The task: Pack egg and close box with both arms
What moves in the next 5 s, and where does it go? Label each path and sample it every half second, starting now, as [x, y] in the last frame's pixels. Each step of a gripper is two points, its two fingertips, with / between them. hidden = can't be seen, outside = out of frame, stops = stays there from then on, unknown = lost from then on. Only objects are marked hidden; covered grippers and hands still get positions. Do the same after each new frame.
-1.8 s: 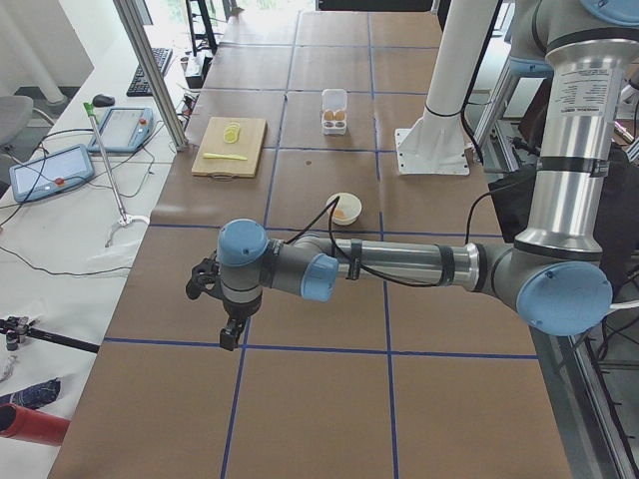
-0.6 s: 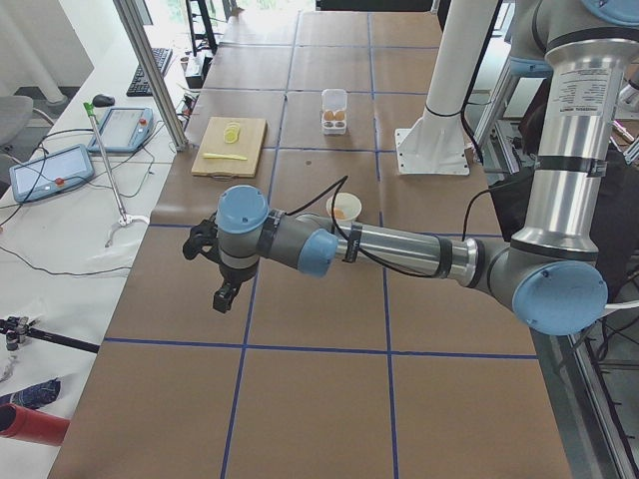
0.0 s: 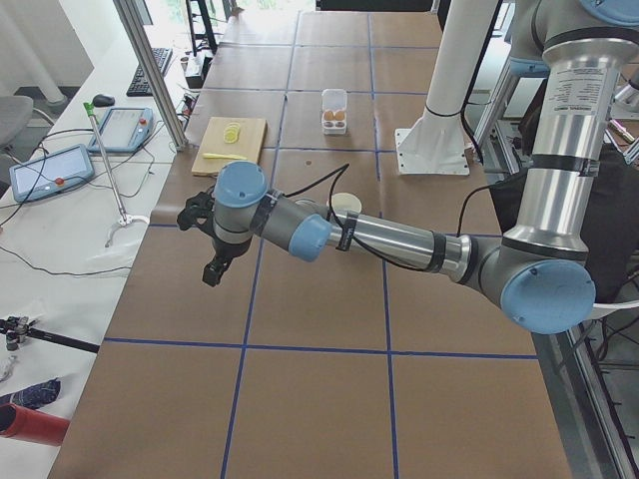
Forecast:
robot's left gripper: [216, 270]/[237, 242] [225, 220]/[243, 195] [269, 194]/[277, 169] [305, 202]/[306, 181] [318, 209]/[318, 191] [328, 212]/[328, 195] [334, 214]/[334, 197] [338, 217]/[338, 200] [342, 219]/[342, 202] stops

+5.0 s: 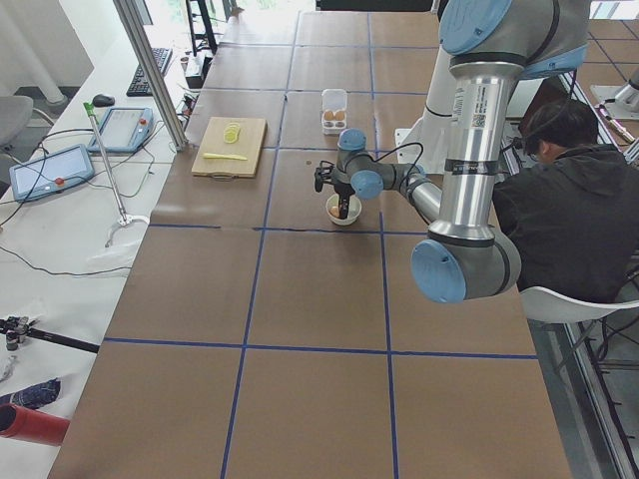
brown egg: [335, 211] [330, 211] [329, 210] [329, 208] [328, 208] [328, 208] [327, 208] [326, 208] [326, 207] [326, 207] [327, 200]
robot's left gripper: [341, 220]/[341, 207] [340, 216]/[340, 212] [340, 215]/[340, 211] [339, 220]/[339, 202] [338, 219]/[339, 202] [338, 221]/[338, 205] [332, 220]/[333, 204] stops

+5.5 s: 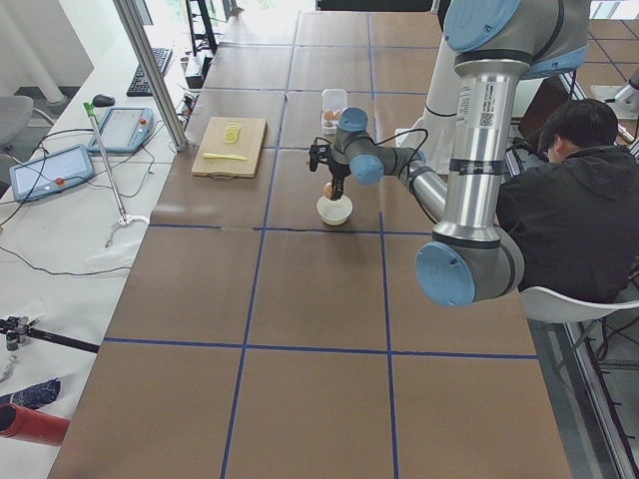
brown egg: [330, 190] [329, 162] [328, 134] [331, 119] [334, 113] [334, 114] hidden hidden [339, 122] hidden hidden
robot's left gripper: [333, 197]/[333, 183] [325, 154]/[324, 140] [334, 133]/[331, 119] [342, 119]/[338, 105] [341, 121]/[338, 107] [341, 123]/[338, 108] [342, 123]/[338, 103] [333, 121]/[330, 100] [318, 129]/[317, 109] [299, 141]/[300, 121] [278, 166]/[284, 147]
robot's right gripper: [320, 9]/[322, 3] [320, 9]/[322, 3] [318, 8]/[320, 2] [318, 7]/[319, 1] [317, 7]/[318, 1] [316, 7]/[317, 1] [316, 7]/[316, 0] [315, 7]/[316, 1] [313, 16]/[313, 10] [312, 44]/[313, 38] [320, 68]/[322, 64]

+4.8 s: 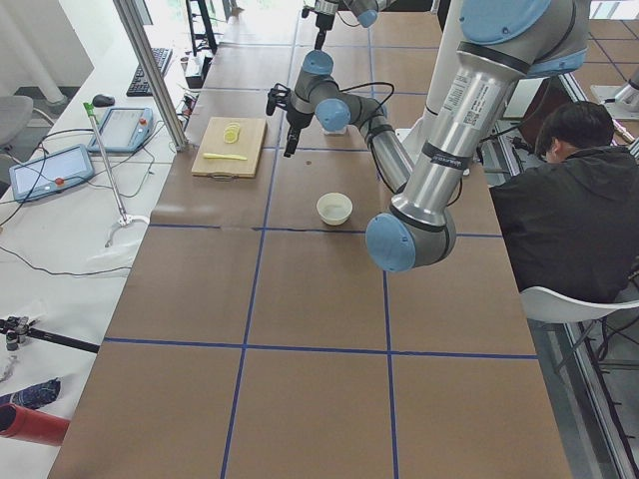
robot's left gripper: [285, 158]/[289, 139] [268, 174]/[276, 156] [248, 179]/[261, 160] [243, 180]/[257, 161] [243, 181]/[257, 163] [245, 190]/[258, 171] [254, 225]/[266, 204] [234, 292]/[255, 268] [239, 341]/[260, 311] [249, 357]/[268, 325] [254, 352]/[270, 319]
robot's right gripper: [316, 62]/[319, 57] [326, 77]/[326, 76] [335, 92]/[335, 92] [336, 104]/[336, 104] [332, 110]/[332, 110] [325, 105]/[325, 104] [306, 78]/[309, 73] [298, 43]/[297, 35] [316, 12]/[311, 3] [326, 12]/[323, 3] [327, 8]/[328, 3]

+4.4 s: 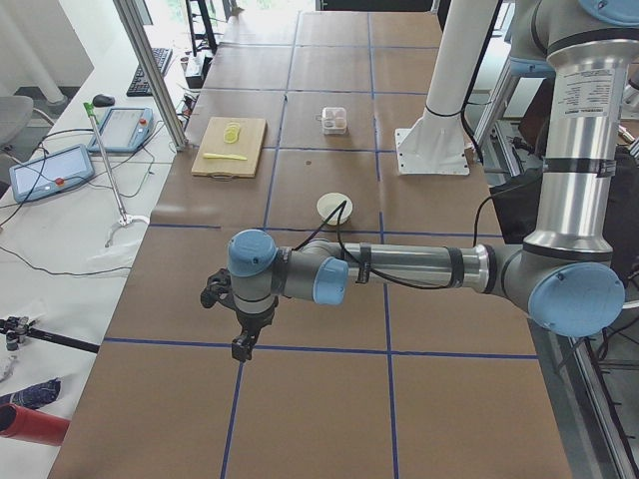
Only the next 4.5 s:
robot's left gripper: [247, 356]/[267, 324] [253, 353]/[270, 321] [257, 351]/[271, 318] [260, 355]/[274, 321] [260, 354]/[274, 320] [257, 353]/[271, 318] stops

